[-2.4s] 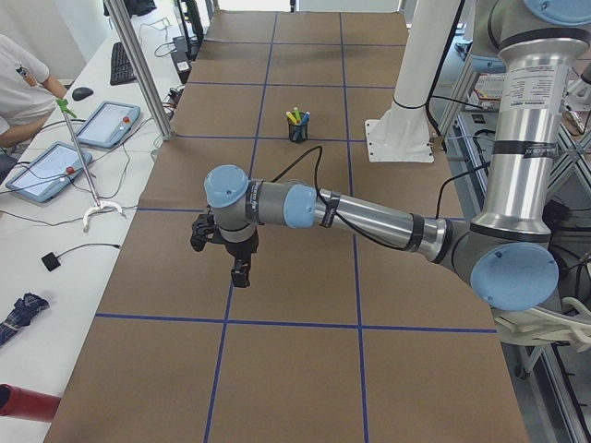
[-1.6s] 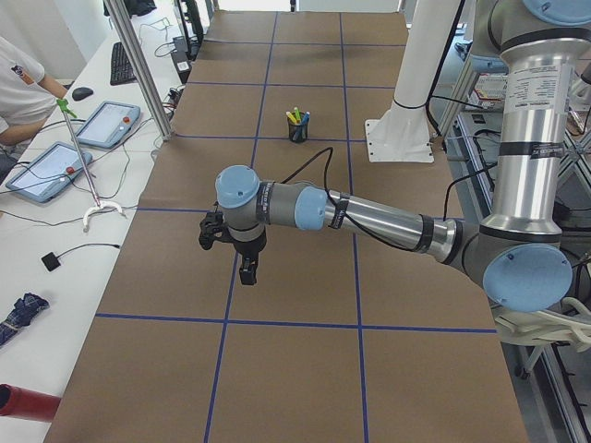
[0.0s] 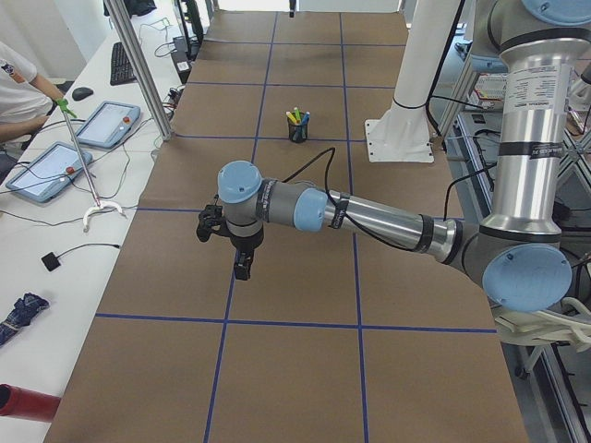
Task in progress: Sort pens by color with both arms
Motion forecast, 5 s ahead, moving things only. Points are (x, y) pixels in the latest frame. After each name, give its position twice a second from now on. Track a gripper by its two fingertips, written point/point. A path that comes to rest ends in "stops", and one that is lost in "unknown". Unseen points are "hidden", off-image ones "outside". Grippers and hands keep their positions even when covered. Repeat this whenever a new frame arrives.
blue pen: (301, 125) (301, 125) (301, 125) (301, 125) (301, 125) (301, 125) (301, 125) (301, 125) (301, 125) (302, 116) (303, 105)
robot's right gripper: (293, 17)/(294, 11) (294, 37)/(294, 33) (296, 72)/(298, 69) (312, 102)/(311, 98) (309, 111)/(305, 105) (309, 114)/(305, 108) (309, 116)/(306, 111) (309, 117)/(307, 112) (308, 116)/(307, 114) (306, 111)/(305, 110) (306, 96)/(305, 95)

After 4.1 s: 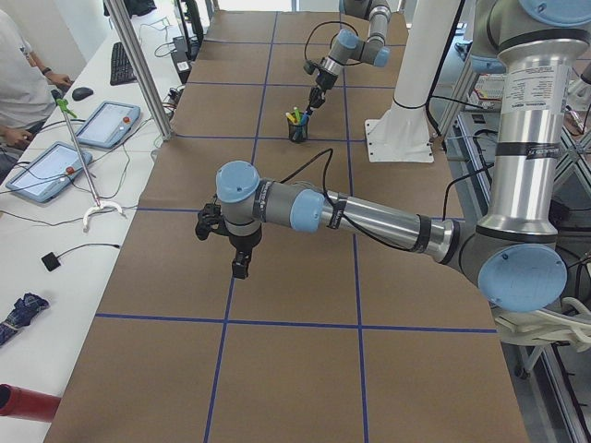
blue pen: (301, 125) (302, 113) (303, 102) (292, 91) (277, 81) (257, 80) (232, 90) (220, 98) (224, 104) (227, 109) (230, 113)
robot's left gripper: (244, 274)/(253, 245) (244, 274)/(253, 244) (244, 272)/(253, 243) (244, 272)/(253, 242) (244, 272)/(253, 242) (244, 271)/(252, 242) (242, 268)/(251, 239) (241, 266)/(251, 237) (241, 264)/(250, 235) (247, 236)/(253, 209) (264, 175)/(262, 152)
robot's right gripper: (308, 115)/(307, 114) (304, 107)/(303, 106) (308, 93)/(307, 92) (312, 79)/(311, 78) (295, 68)/(295, 67) (256, 74)/(256, 72) (231, 86)/(232, 85) (229, 97)/(230, 95) (234, 100)/(234, 98) (239, 96)/(241, 89) (251, 81)/(253, 74)

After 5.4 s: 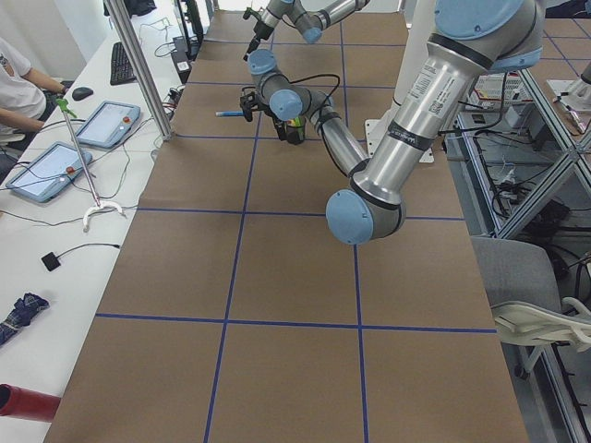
white marker with red cap: hidden hidden hidden hidden hidden hidden hidden hidden (240, 95) (233, 105) (227, 114)
robot's left gripper: (283, 141)/(278, 121) (287, 136)/(281, 118) (287, 135)/(282, 118) (288, 134)/(284, 119) (290, 132)/(287, 119) (289, 125)/(289, 122) (287, 106)/(287, 103) (263, 90)/(262, 86) (243, 95)/(242, 92) (237, 98)/(236, 94) (236, 110)/(235, 107)
robot's right gripper: (246, 61)/(249, 56) (251, 34)/(254, 30) (259, 25)/(261, 23) (260, 25)/(262, 22) (260, 25)/(262, 23) (260, 25)/(262, 23) (260, 25)/(262, 23) (259, 24)/(261, 22) (258, 25)/(259, 22) (259, 32)/(261, 28) (261, 33)/(263, 27)

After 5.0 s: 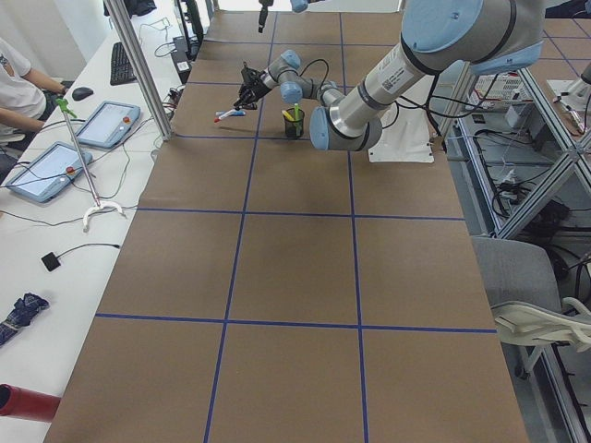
white marker with red cap: (227, 113) (227, 116) (227, 120) (230, 126) stops
robot's left gripper: (236, 110)/(236, 107) (235, 114)/(234, 111) (235, 114)/(234, 110) (238, 108)/(234, 91) (236, 114)/(232, 96) (232, 135)/(231, 115) (230, 152)/(231, 131) (228, 161)/(230, 139) stops
robot's right gripper: (261, 33)/(263, 27) (262, 33)/(264, 27) (261, 33)/(263, 27) (260, 32)/(261, 27) (258, 43)/(262, 40) (267, 66)/(274, 65) (285, 90)/(292, 89) (295, 101)/(298, 98) (297, 104)/(298, 100) stops

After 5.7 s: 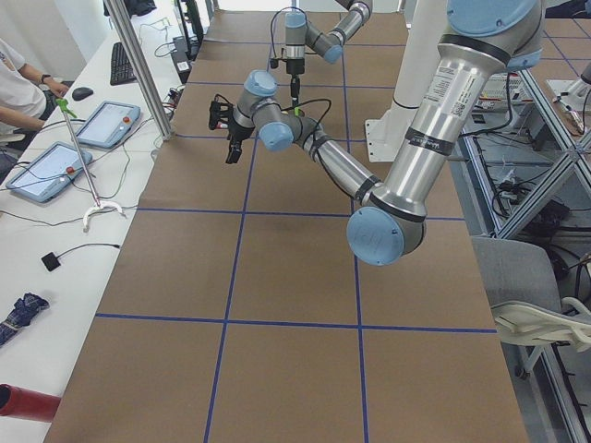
green pen: (297, 119) (297, 117) (292, 106) (283, 93) (246, 84) (233, 93) (228, 109) (225, 124) (228, 130) (231, 136) (231, 136)
robot's left gripper: (228, 163)/(230, 141) (228, 163)/(230, 141) (228, 161)/(230, 140) (228, 161)/(230, 140) (229, 161)/(230, 139) (230, 159)/(232, 138) (230, 161)/(231, 139) (229, 160)/(231, 138) (230, 158)/(231, 137) (239, 152)/(238, 131) (262, 129)/(260, 111)
robot's right gripper: (295, 107)/(296, 105) (296, 107)/(296, 107) (295, 101)/(295, 101) (284, 79)/(284, 79) (251, 67)/(252, 67) (220, 85)/(221, 84) (225, 108)/(227, 106) (232, 118)/(233, 116) (234, 120)/(238, 113) (242, 100)/(245, 91) (249, 71)/(251, 64)

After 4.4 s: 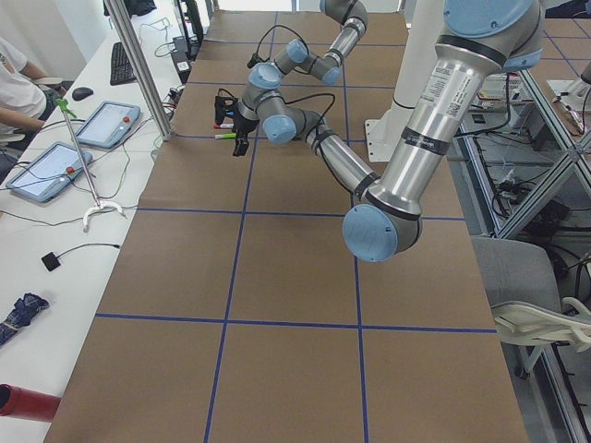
yellow pen: hidden (293, 123) (293, 123) (293, 123) (293, 123) (293, 123) (294, 123) (291, 115) (287, 105) (265, 95) (230, 117)
robot's left gripper: (236, 155)/(235, 133) (258, 132)/(256, 114) (277, 120)/(275, 103) (280, 115)/(277, 100) (283, 116)/(280, 103) (285, 121)/(283, 109) (286, 119)/(285, 113) (285, 115)/(285, 112) (278, 96)/(277, 93) (261, 86)/(261, 82) (229, 105)/(229, 102)
robot's right gripper: (241, 106)/(245, 97) (247, 75)/(249, 68) (254, 62)/(255, 55) (259, 55)/(261, 49) stops

